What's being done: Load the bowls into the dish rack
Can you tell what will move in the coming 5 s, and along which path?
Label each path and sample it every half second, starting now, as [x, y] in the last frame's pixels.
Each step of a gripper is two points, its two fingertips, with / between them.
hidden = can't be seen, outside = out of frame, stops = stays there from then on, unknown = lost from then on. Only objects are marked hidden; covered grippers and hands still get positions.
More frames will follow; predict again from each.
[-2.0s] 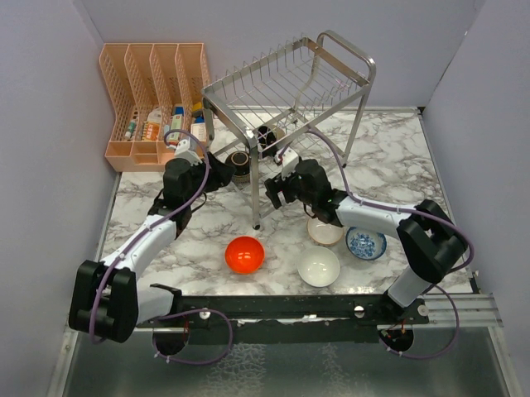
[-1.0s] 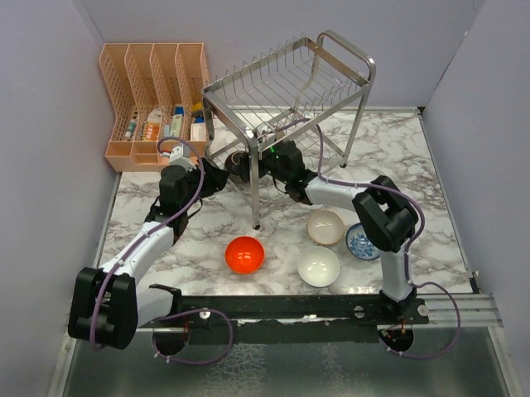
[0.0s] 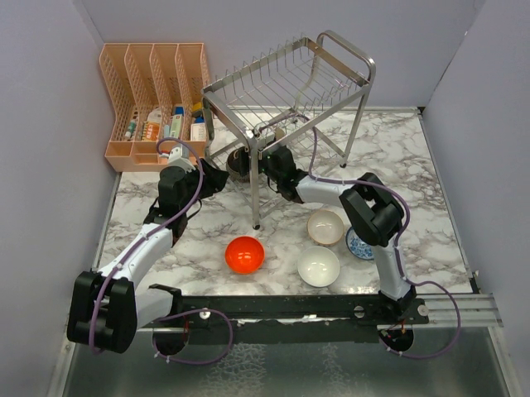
dark patterned bowl: [240, 165] [243, 160] [250, 155] [251, 155] [251, 155] [251, 155] [253, 153] [258, 147] [260, 143] stops
beige bowl with black interior: [270, 140] [270, 140] [270, 140] [270, 140] [270, 140] [270, 140] [271, 138] [275, 135] [277, 132] stops
robot's left gripper: [215, 176]/[227, 172] [215, 176]/[227, 172] [220, 175]/[231, 171] [230, 160]/[238, 153] [232, 161]/[238, 153] [230, 163]/[236, 153] [234, 163]/[239, 152] [240, 150]/[250, 138] [236, 151]/[247, 139] [239, 152]/[249, 139] [242, 153]/[251, 139]
robot's right gripper: [237, 160]/[254, 152] [242, 154]/[260, 150] [249, 150]/[267, 147] [249, 152]/[266, 150] [251, 154]/[271, 151] [263, 161]/[284, 158] [287, 166]/[309, 165] [291, 167]/[314, 164] [293, 168]/[317, 166] [294, 173]/[318, 170] [295, 174]/[319, 172]

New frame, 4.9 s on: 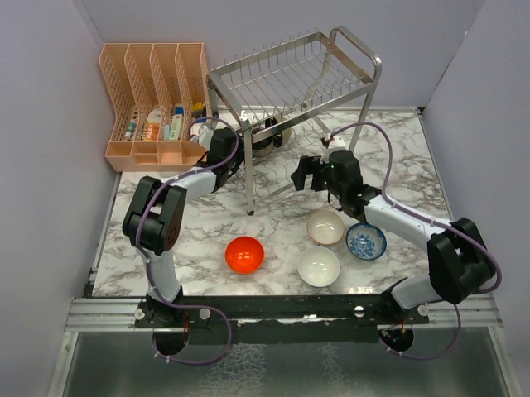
metal wire dish rack: [294, 115] [300, 111] [300, 111] [301, 111] [303, 108] [304, 108] [308, 108] stops
dark patterned bowl: [262, 141] [266, 137] [266, 137] [267, 136] [269, 133] [270, 132] [273, 131] stops
beige bowl with black interior: [278, 131] [284, 127] [284, 127] [285, 127] [287, 125] [287, 125] stops
robot's left gripper: [242, 155]/[251, 142] [246, 149]/[256, 134] [248, 153]/[261, 140] [255, 138]/[268, 124] [251, 137]/[267, 122] [246, 149]/[266, 135] [250, 148]/[272, 141] [255, 152]/[277, 149] [255, 149]/[277, 147] [260, 140]/[282, 137] [257, 138]/[277, 131]

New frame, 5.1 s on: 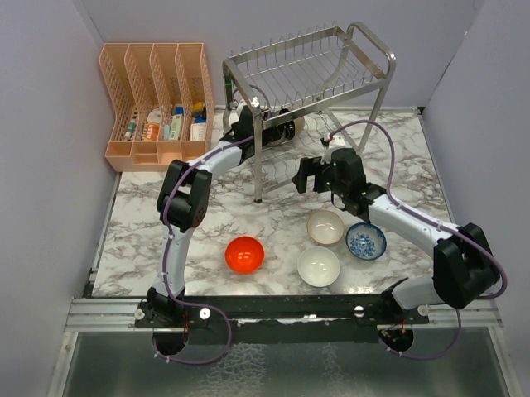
robot's left gripper: [255, 139]/[276, 131] [253, 140]/[274, 129] [256, 139]/[276, 129] [255, 141]/[275, 131] [254, 141]/[275, 131] [254, 140]/[276, 134] [253, 132]/[277, 128] [256, 131]/[280, 128] [252, 134]/[276, 132] [245, 146]/[269, 145] [238, 157]/[263, 155]

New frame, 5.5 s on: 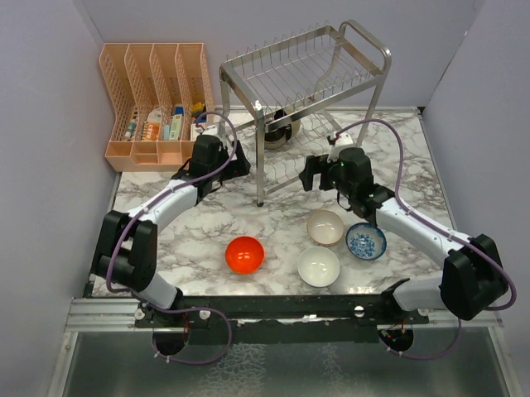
robot's left gripper: [224, 169]/[248, 164] [205, 169]/[231, 162] [200, 179]/[227, 173] stops
robot's right gripper: [302, 173]/[327, 168] [285, 160]/[306, 159] [273, 147]/[282, 148] [260, 139]/[268, 138] [251, 132]/[260, 129] [244, 147]/[257, 140] [242, 151]/[256, 144] [243, 153]/[256, 146] [245, 152]/[260, 147] [254, 148]/[270, 143] [259, 136]/[275, 131]

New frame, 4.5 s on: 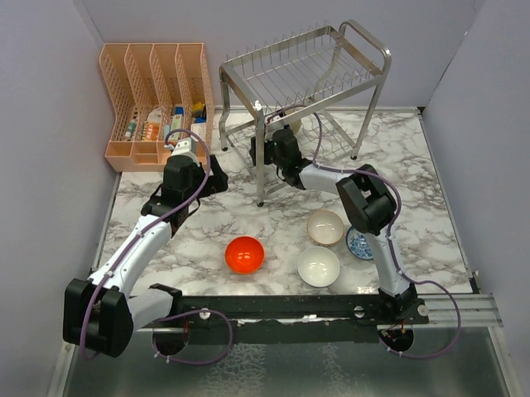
robot's right gripper: [252, 150]/[267, 145] [259, 138]/[275, 133] [260, 140]/[279, 133] [270, 147]/[291, 136] [262, 145]/[281, 132] [259, 145]/[275, 129] [257, 145]/[270, 126] [260, 141]/[275, 125] [265, 137]/[281, 124] [264, 134]/[281, 124] [270, 118]/[288, 111]

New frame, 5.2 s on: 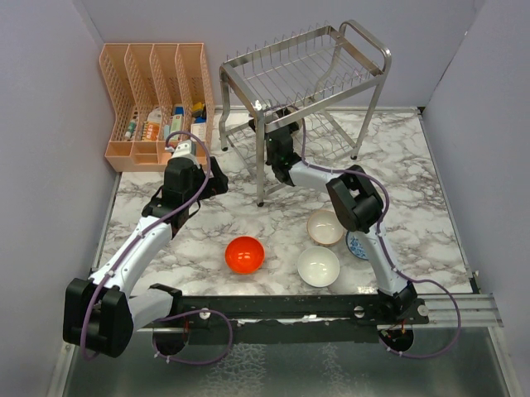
robot's left gripper: [200, 183]/[226, 177] [201, 183]/[227, 177] [202, 183]/[228, 177] [203, 183]/[228, 176] [203, 183]/[229, 177] [204, 183]/[229, 177] [205, 182]/[230, 176] [207, 179]/[232, 174] [220, 175]/[241, 168] [241, 154]/[254, 146] [265, 141]/[274, 135]
robot's right gripper: [269, 118]/[288, 111] [279, 119]/[288, 115] [278, 120]/[290, 115] [278, 129]/[299, 120] [279, 132]/[301, 123] [285, 154]/[307, 144] [299, 164]/[323, 157] [316, 165]/[342, 164] [319, 163]/[344, 163] [323, 160]/[348, 160] [326, 159]/[351, 160]

